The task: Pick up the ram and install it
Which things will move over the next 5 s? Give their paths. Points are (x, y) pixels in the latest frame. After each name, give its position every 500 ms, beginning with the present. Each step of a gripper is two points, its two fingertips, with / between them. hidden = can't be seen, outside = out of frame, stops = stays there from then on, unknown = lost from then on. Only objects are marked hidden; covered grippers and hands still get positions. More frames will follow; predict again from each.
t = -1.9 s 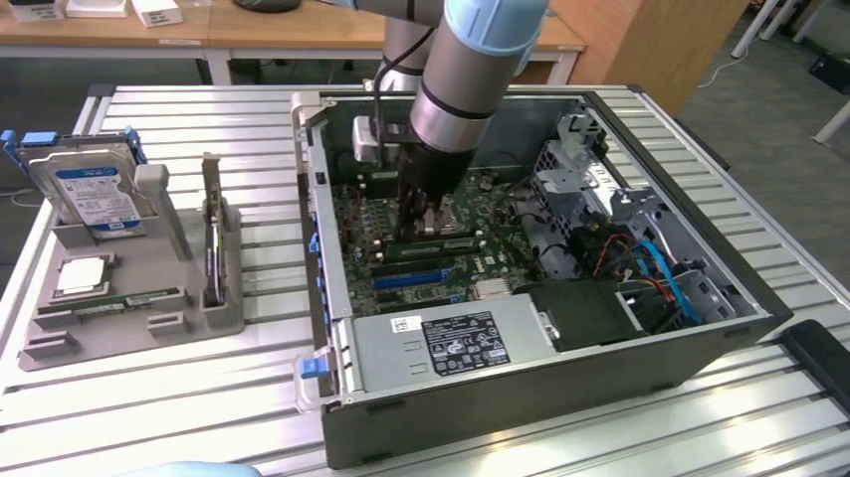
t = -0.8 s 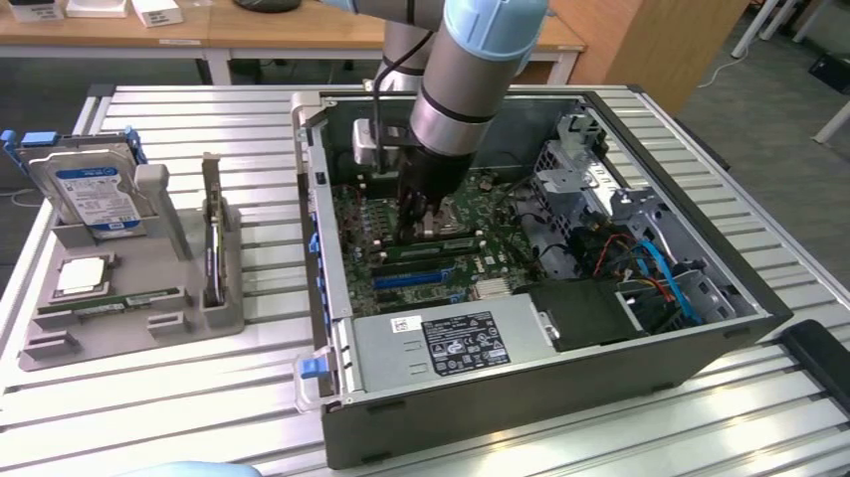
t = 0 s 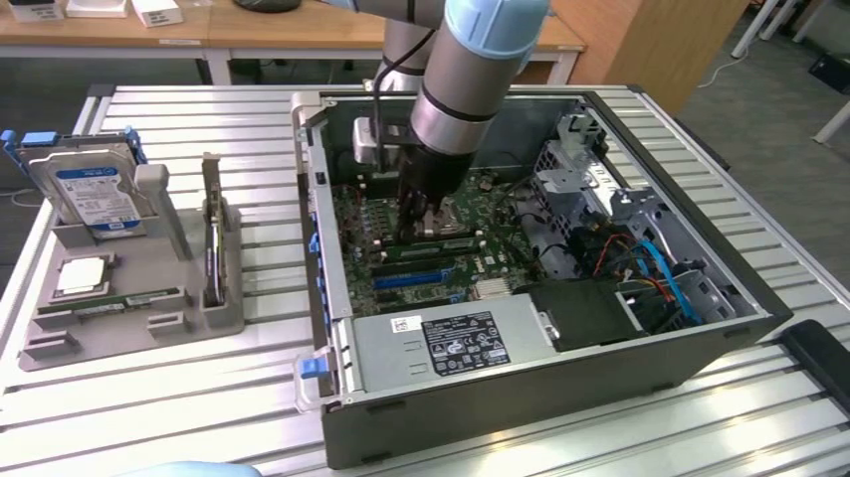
gripper: (401, 242)/(401, 242) (414, 230)/(414, 230) (430, 221)/(430, 221) (438, 213)/(438, 213) (445, 206)/(445, 207) (450, 201)/(450, 201) (454, 195)/(455, 195) stops

